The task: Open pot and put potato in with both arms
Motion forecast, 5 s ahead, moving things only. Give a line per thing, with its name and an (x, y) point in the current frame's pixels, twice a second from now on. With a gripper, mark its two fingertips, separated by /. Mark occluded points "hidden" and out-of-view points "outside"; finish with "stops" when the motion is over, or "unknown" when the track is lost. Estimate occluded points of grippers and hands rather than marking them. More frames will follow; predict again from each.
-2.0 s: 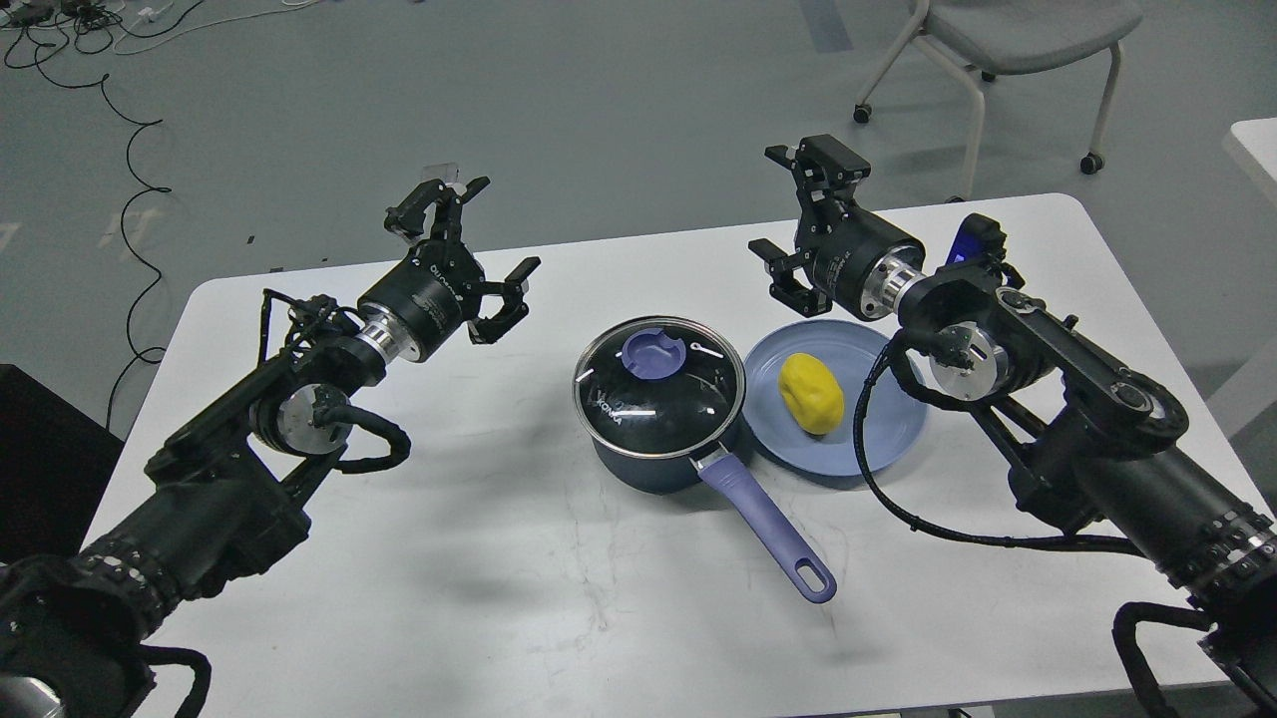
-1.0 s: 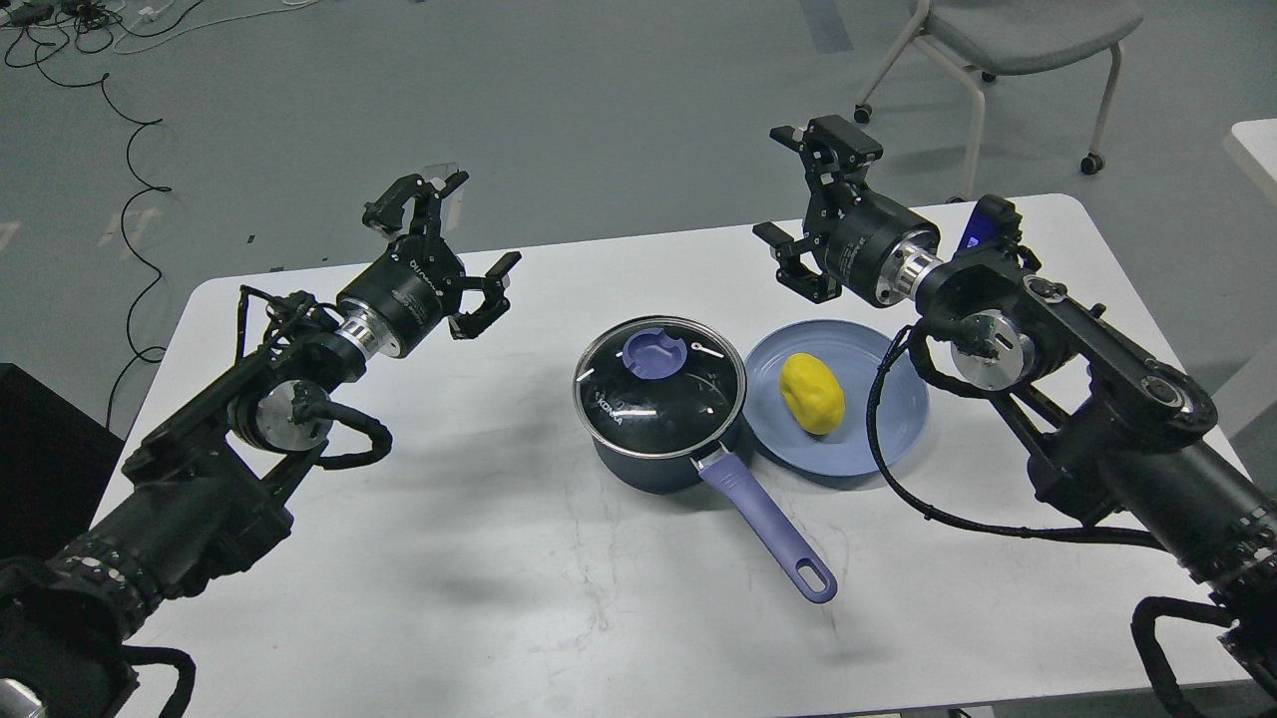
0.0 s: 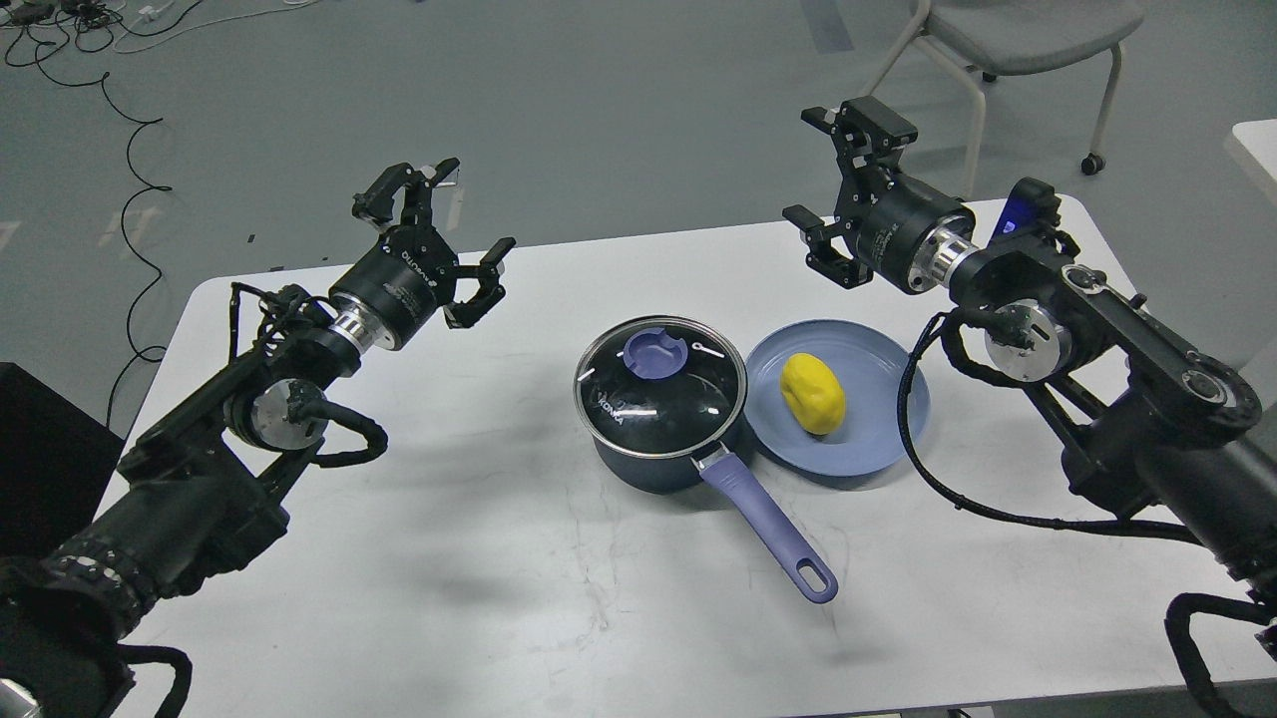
robot's left gripper: (452, 160)/(508, 231) (453, 44)/(488, 124) (669, 287)/(616, 242) (667, 357)/(619, 295) (687, 382)/(642, 319) (687, 384)/(641, 324) (688, 395)/(643, 335) (700, 392)/(653, 336) (691, 380)/(642, 329) (681, 363)/(655, 335) (672, 355)/(657, 338)
robot's right gripper: (802, 111)/(782, 202) (866, 123)/(841, 211) (908, 100)/(874, 190) (921, 104)/(884, 193) (924, 116)/(888, 204) (929, 121)/(892, 208) (930, 128)/(894, 215) (930, 135)/(895, 221) (933, 141)/(898, 226) stops

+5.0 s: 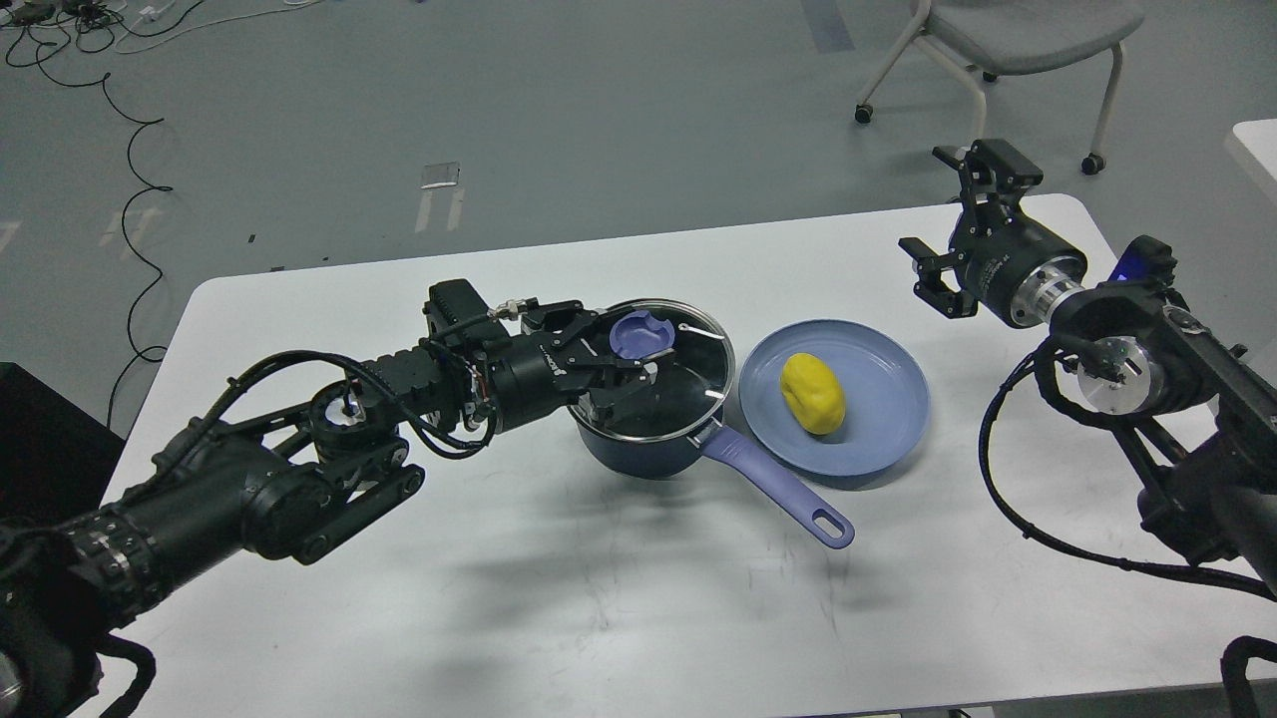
glass lid with blue knob: (648, 369) (601, 279) (416, 335) (377, 415) (375, 447) stops
yellow potato: (812, 393) (812, 393) (812, 393) (812, 393) (812, 393) (812, 393) (812, 393) (812, 393) (814, 393) (813, 365) (791, 331)
robot's left gripper: (675, 351)/(659, 334) (616, 253)/(598, 240) (433, 306)/(414, 298) (387, 393)/(366, 386) (399, 430)/(351, 416) (393, 382)/(335, 380) (290, 87)/(301, 160) (289, 96)/(306, 170) (281, 112)/(297, 185) (273, 119)/(288, 191) (276, 125)/(291, 197)
robot's right gripper: (935, 147)/(901, 232) (936, 150)/(902, 235) (932, 154)/(899, 238) (927, 157)/(895, 241) (928, 157)/(896, 241) (919, 158)/(890, 242) (815, 251)/(871, 280) (793, 371)/(858, 355) (790, 388)/(851, 370) (800, 392)/(830, 383) (776, 318)/(806, 308)

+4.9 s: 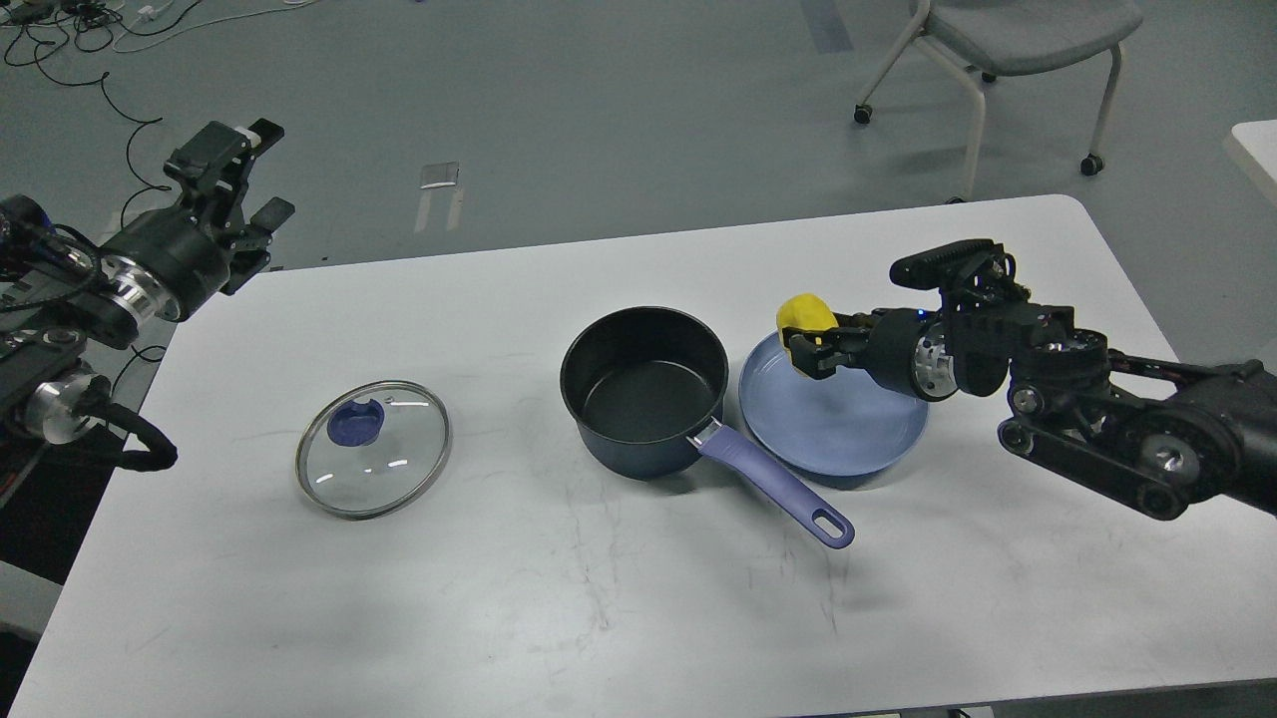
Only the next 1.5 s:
yellow potato: (808, 329) (708, 343) (631, 355) (655, 371)
robot's left gripper: (275, 125)/(290, 197) (278, 124)/(293, 196) (270, 123)/(286, 195) (278, 79)/(307, 156)
robot's right gripper: (787, 347)/(817, 337) (642, 282)/(672, 266) (599, 384)/(663, 344) (591, 254)/(661, 253)

